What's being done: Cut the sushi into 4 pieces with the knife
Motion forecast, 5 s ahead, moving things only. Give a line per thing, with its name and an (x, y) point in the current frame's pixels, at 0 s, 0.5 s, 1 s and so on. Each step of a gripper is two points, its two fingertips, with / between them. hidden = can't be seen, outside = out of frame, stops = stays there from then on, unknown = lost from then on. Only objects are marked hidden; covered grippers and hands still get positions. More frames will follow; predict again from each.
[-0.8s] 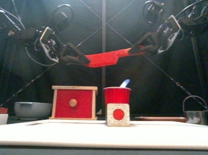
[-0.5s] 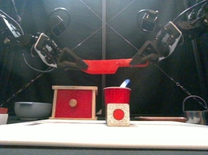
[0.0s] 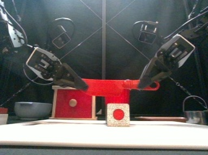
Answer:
red plastic knife: (116, 87) (120, 94) (122, 98) (123, 107) (124, 112) (123, 103) (123, 92) (124, 94) (125, 101) (127, 111) (128, 112)
robot's left gripper: (77, 84)/(76, 84) (79, 90)/(78, 90) (82, 95)/(81, 95) (81, 108)/(80, 108) (81, 115)/(80, 115) (84, 110)/(83, 110) (82, 86)/(81, 86) (80, 96)/(79, 96) (79, 102)/(78, 102) (77, 119)/(76, 119) (78, 124)/(77, 124)
robot's right gripper: (137, 83)/(136, 83) (139, 90)/(138, 91) (140, 92)/(140, 93) (143, 104)/(142, 104) (140, 110)/(140, 110) (139, 107)/(138, 107) (140, 86)/(140, 86) (142, 90)/(142, 91) (144, 95)/(144, 95) (146, 109)/(146, 109) (146, 110)/(145, 111)

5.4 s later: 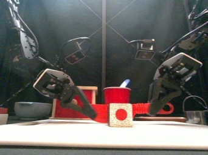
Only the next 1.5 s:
red plastic knife: (127, 111) (124, 85) (129, 93) (128, 111)
robot's left gripper: (83, 114)/(82, 114) (80, 89)/(79, 88) (79, 95)/(78, 95) (74, 115)/(72, 115)
robot's right gripper: (144, 108)/(144, 108) (145, 82)/(145, 83) (149, 92)/(148, 93) (149, 104)/(148, 104)

